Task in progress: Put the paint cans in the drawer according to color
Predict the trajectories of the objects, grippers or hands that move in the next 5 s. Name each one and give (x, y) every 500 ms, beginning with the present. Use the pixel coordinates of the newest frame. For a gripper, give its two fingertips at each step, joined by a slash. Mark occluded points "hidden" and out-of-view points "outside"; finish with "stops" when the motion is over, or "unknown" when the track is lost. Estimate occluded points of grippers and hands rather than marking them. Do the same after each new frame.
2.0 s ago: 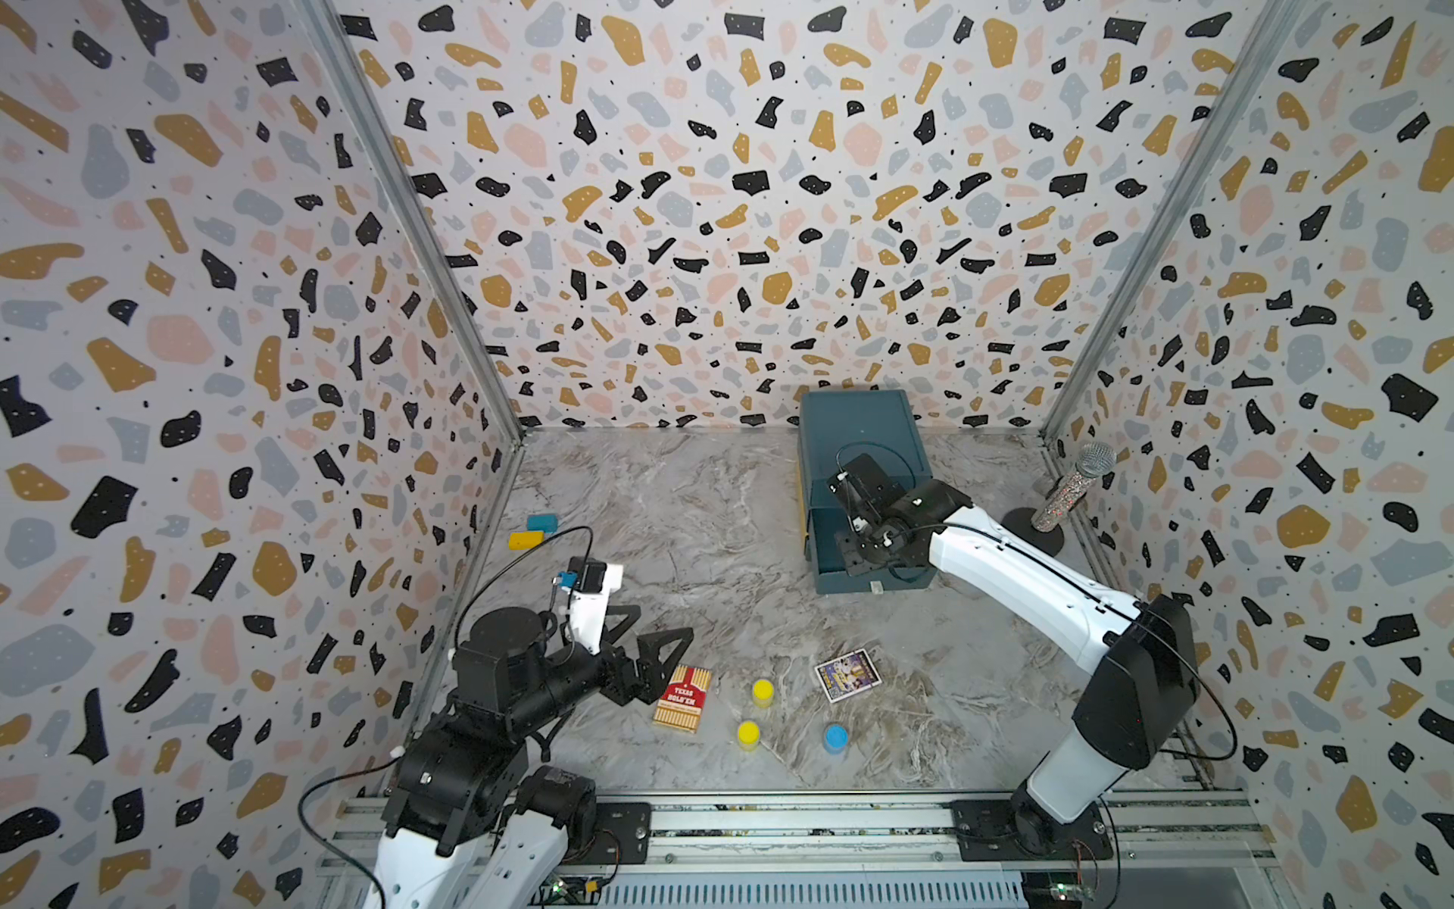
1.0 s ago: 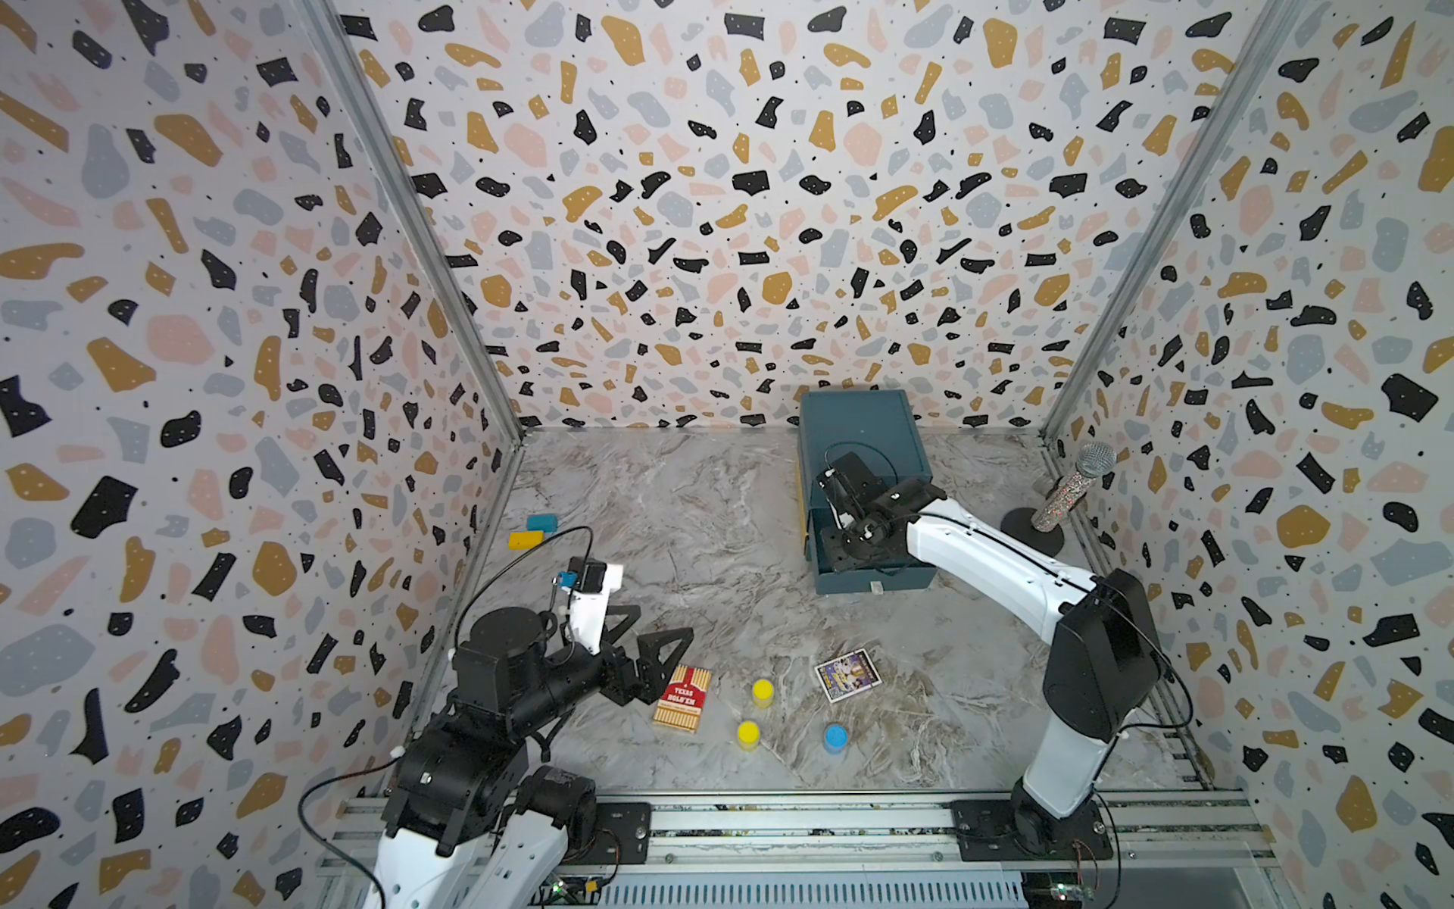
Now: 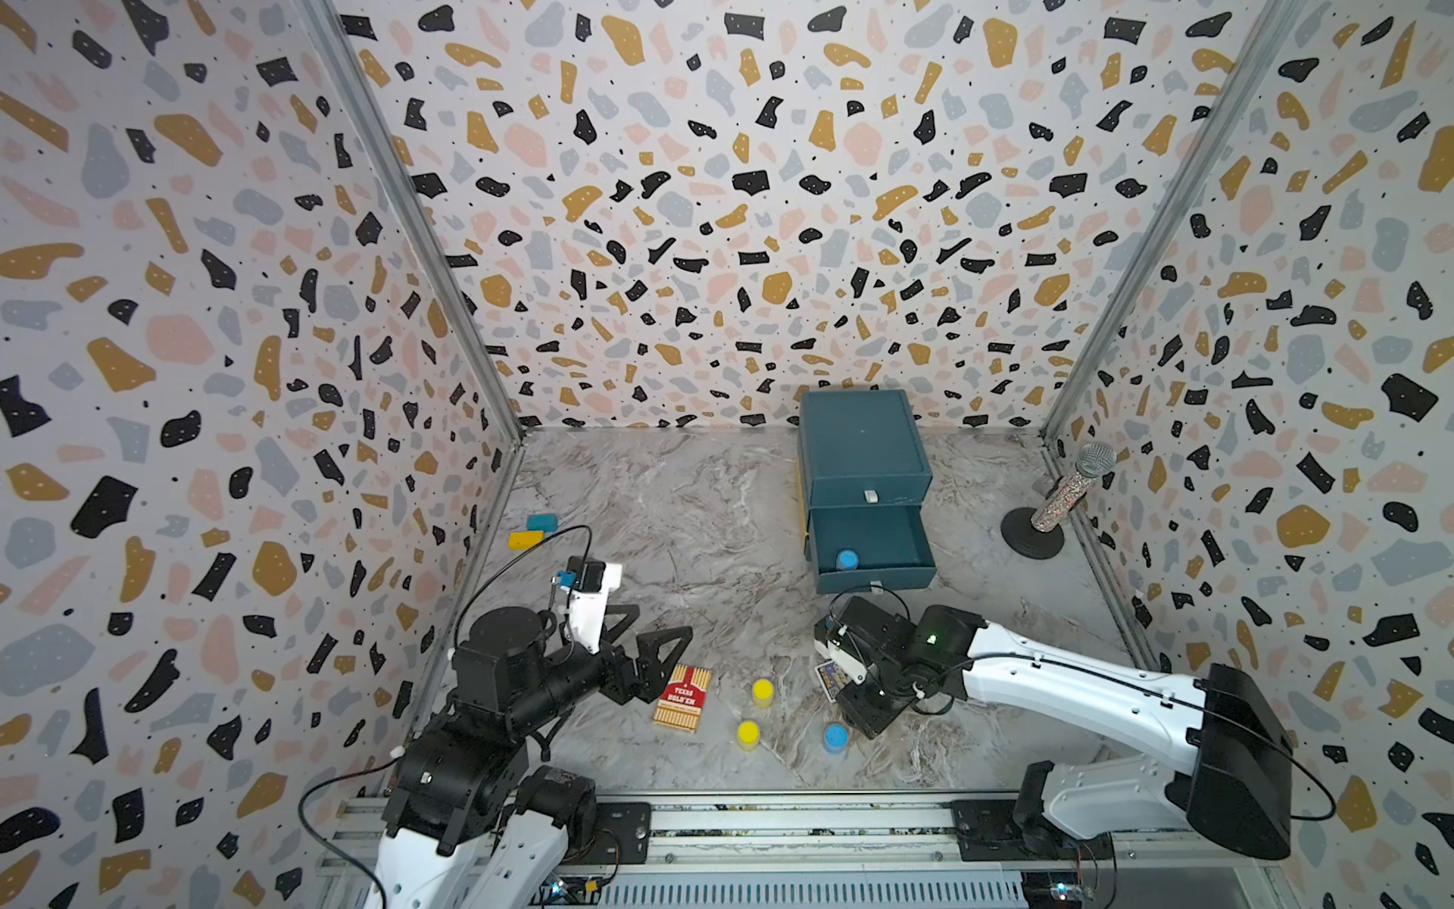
robot's right gripper: (846, 722)/(869, 700) (840, 753)/(861, 727) (826, 748)/(846, 723) (826, 747)/(844, 724) (827, 719)/(843, 705) (827, 724)/(844, 718) (834, 728)/(849, 732) (839, 722)/(861, 732) (854, 725)/(886, 731) (846, 737)/(881, 716) (835, 741)/(868, 716)

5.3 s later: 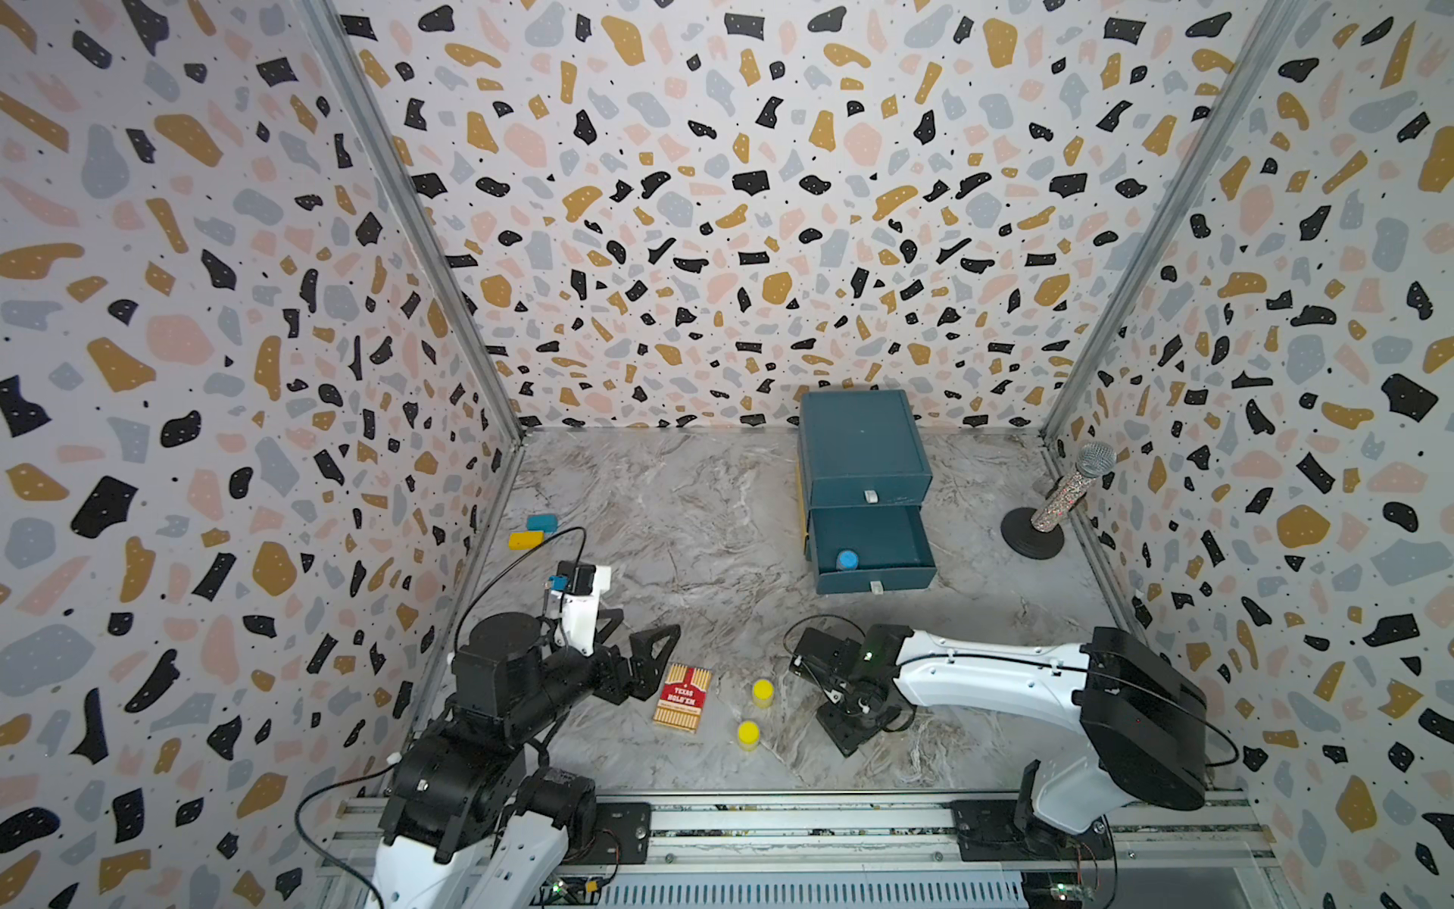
blue paint can: (847, 559) (847, 559) (847, 559) (847, 559) (847, 559) (847, 559) (847, 559) (847, 559) (843, 537) (841, 523) hidden
blue paint can: hidden hidden hidden hidden hidden hidden (888, 557) (888, 557) (883, 536) (879, 523) hidden
teal drawer with white tab: (870, 548) (870, 548) (870, 548) (870, 548) (870, 548) (870, 548) (870, 548) (870, 548) (867, 533) (865, 518) (863, 511)
robot's right gripper: (836, 742)/(863, 721) (839, 735)/(856, 722) (863, 629)/(882, 621) (885, 554)/(904, 552) (882, 557)/(900, 556) (876, 556)/(908, 553) (898, 536)/(928, 535) (882, 593)/(903, 595) (861, 564)/(881, 567) (853, 523)/(872, 525) (846, 512)/(870, 517)

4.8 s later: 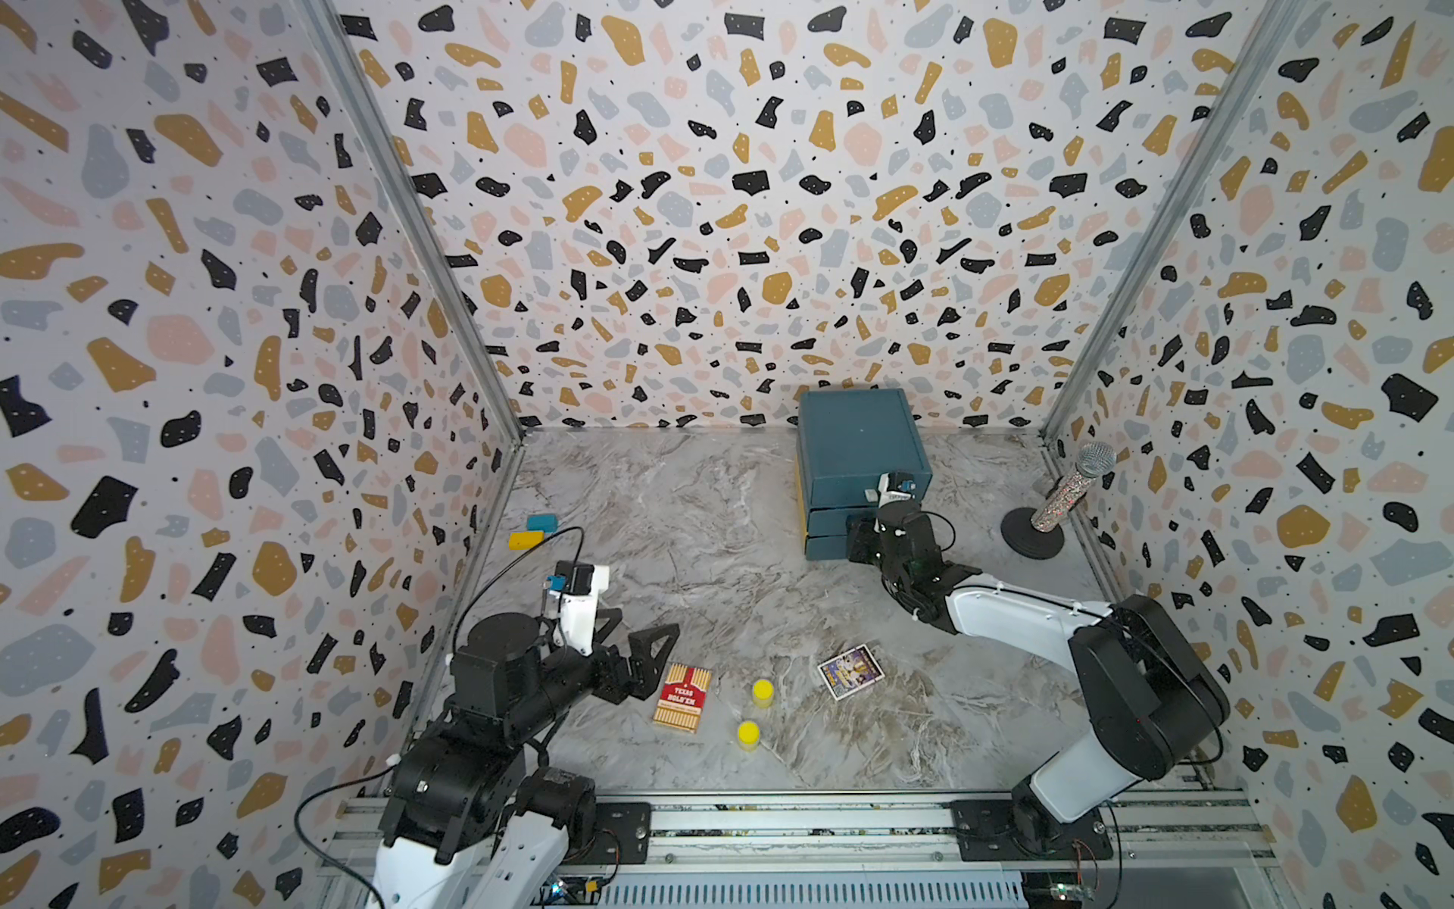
teal drawer with white tab: (859, 536) (859, 536) (859, 536) (859, 535) (859, 534) (859, 533) (860, 538) (863, 552) (867, 567) stops
robot's right gripper: (849, 518)/(869, 522) (845, 512)/(870, 518) (874, 565)/(892, 578) (860, 554)/(870, 571) (860, 541)/(865, 554) (856, 543)/(861, 554) (859, 543)/(859, 545) (866, 569)/(866, 571) (874, 600)/(875, 602) (876, 611)/(877, 613) (874, 616)/(884, 631)

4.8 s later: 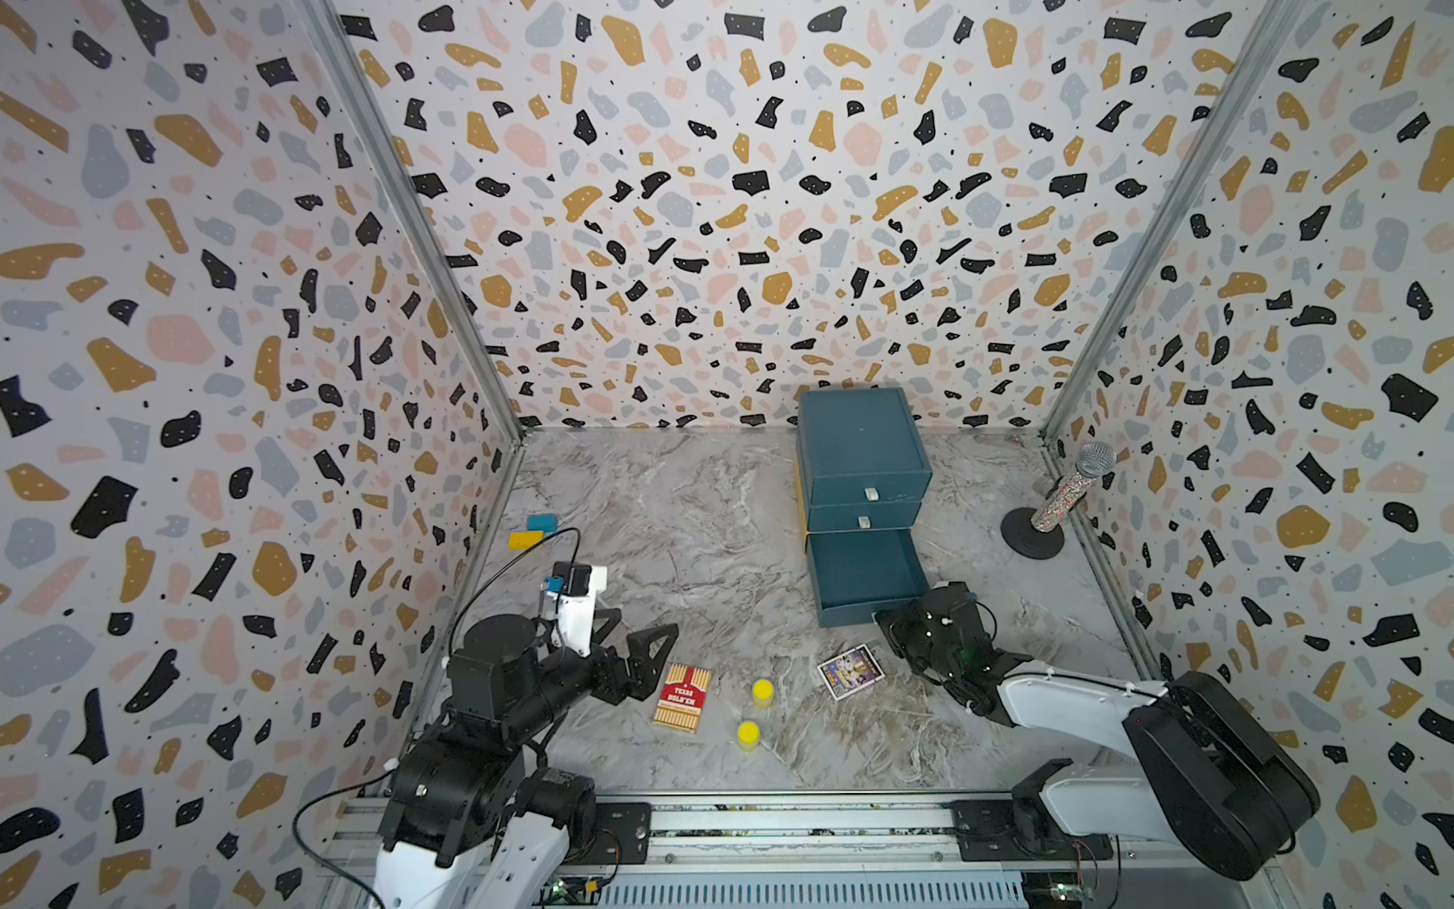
yellow paint can: (763, 691) (763, 691) hidden hidden hidden hidden hidden hidden hidden hidden (897, 591)
robot's right gripper: (877, 617)/(878, 618) (854, 604)/(877, 613) (760, 711)/(791, 683) (749, 708)/(778, 683) (750, 702)/(774, 685) (766, 677)/(783, 666) (883, 577)/(903, 576) (891, 586)/(909, 586) (886, 588)/(913, 588) (876, 574)/(909, 570) (762, 709)/(793, 680)

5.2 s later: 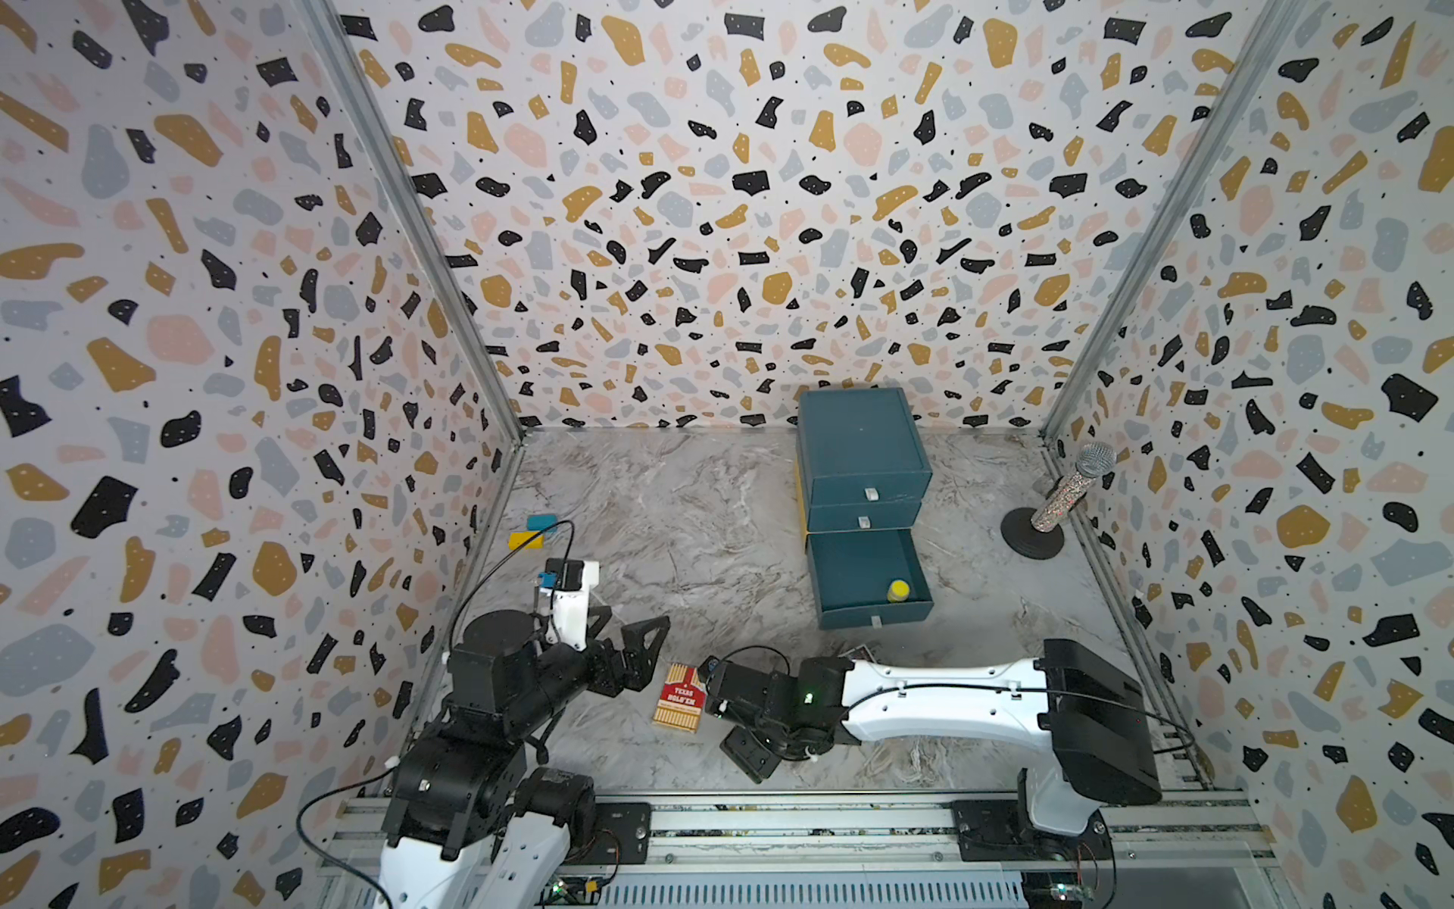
yellow paint can: hidden hidden hidden hidden hidden hidden hidden hidden (859, 589) (852, 566) (847, 536)
teal drawer with white tab: (868, 577) (868, 577) (868, 577) (868, 577) (868, 577) (868, 577) (868, 577) (868, 577) (867, 575) (862, 559) (859, 537)
robot's right gripper: (735, 754)/(764, 719) (729, 756)/(756, 722) (742, 743)/(760, 722) (761, 700)/(777, 686) (851, 579)/(870, 575) (853, 594)/(871, 592) (847, 592)/(878, 587) (879, 600)/(905, 602) (871, 627)/(893, 635) (867, 581)/(883, 591) (859, 538)/(872, 549)

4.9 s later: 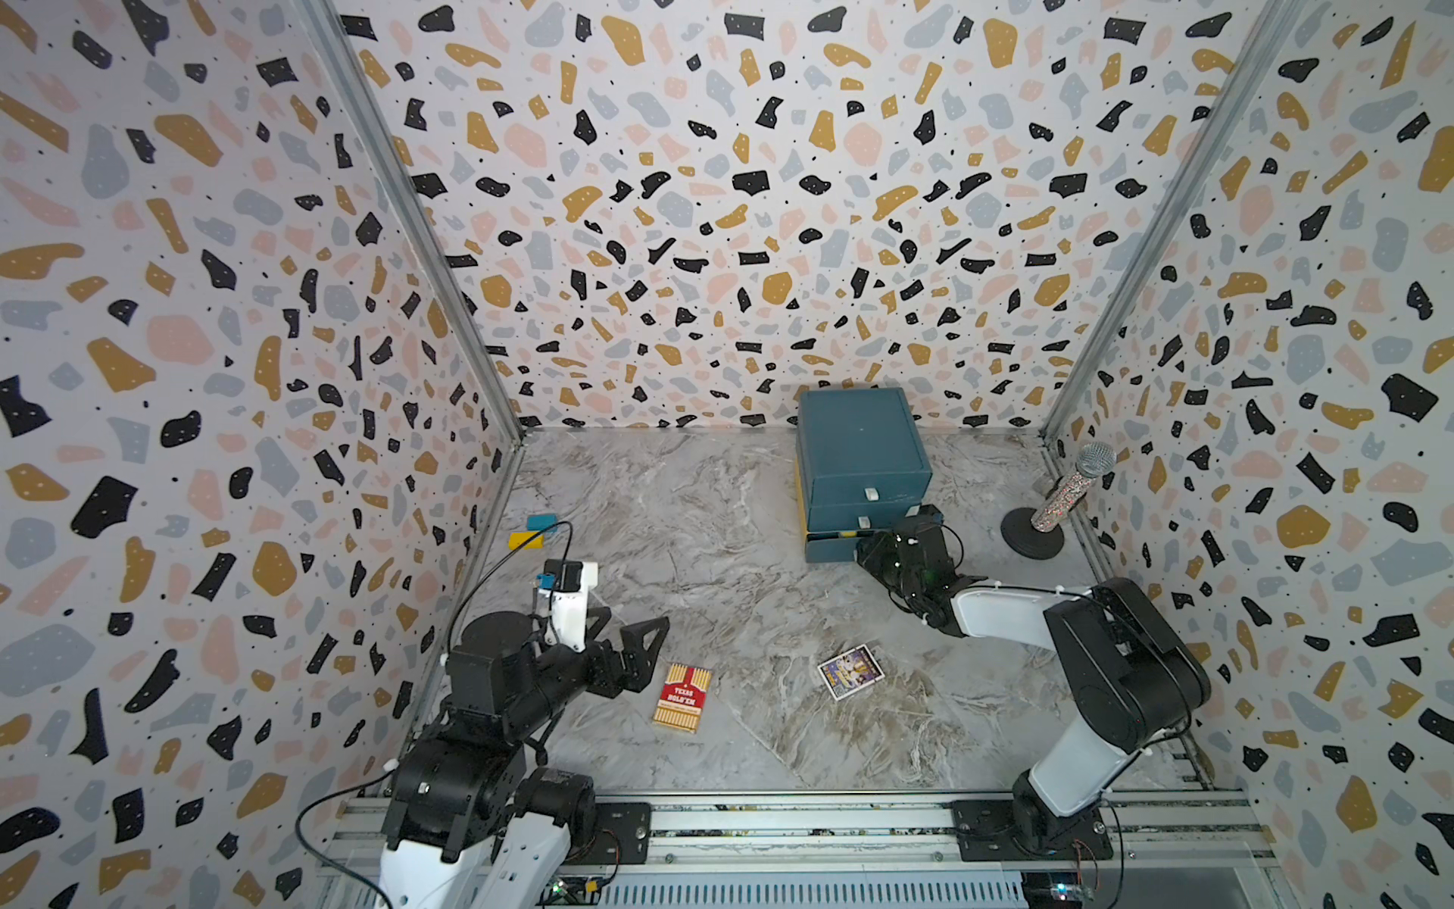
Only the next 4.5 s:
robot's left gripper: (611, 611)/(667, 622) (610, 611)/(667, 621) (609, 611)/(667, 620) (603, 588)/(666, 583) (608, 584)/(668, 594) (587, 572)/(646, 576) (577, 567)/(636, 565) stops
robot's right gripper: (860, 542)/(873, 554) (860, 539)/(871, 550) (865, 532)/(882, 547) (944, 530)/(1004, 549) (956, 574)/(1022, 577) (950, 578)/(1012, 574) (962, 568)/(1023, 567) (960, 571)/(1020, 571) (971, 559)/(1030, 565) unknown

